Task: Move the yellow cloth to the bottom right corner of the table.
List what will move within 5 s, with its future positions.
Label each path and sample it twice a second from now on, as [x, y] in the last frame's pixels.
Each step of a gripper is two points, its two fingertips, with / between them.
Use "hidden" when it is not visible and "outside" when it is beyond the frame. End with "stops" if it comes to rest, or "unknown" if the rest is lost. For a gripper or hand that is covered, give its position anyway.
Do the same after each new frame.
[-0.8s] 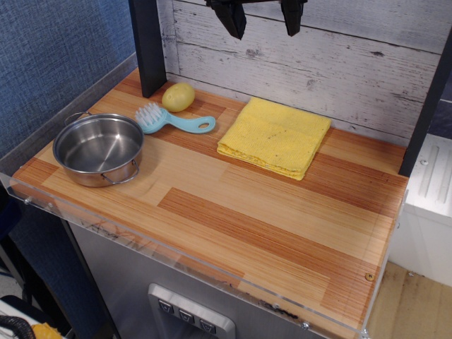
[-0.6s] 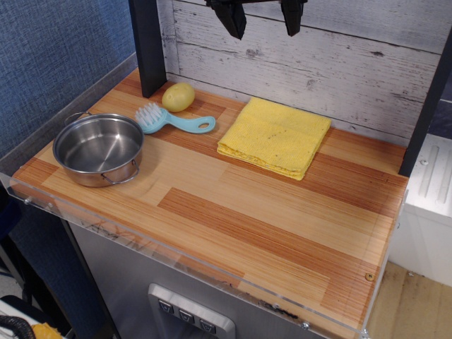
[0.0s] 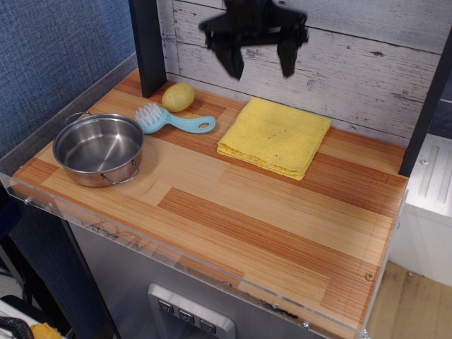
folded yellow cloth: [275, 137] [275, 137] [275, 137] [279, 141] [297, 160] [313, 216] [313, 245] [299, 252] [286, 250] stops
black robot gripper: [238, 79]/[287, 77] [236, 111]/[282, 110] [247, 131]/[293, 133] [259, 149]/[305, 154] [275, 165]/[323, 174] [287, 215]/[339, 231] [284, 244]/[336, 268] [269, 252]/[325, 274] [257, 231]/[318, 248] [263, 178]/[331, 191] [271, 138]/[345, 148]

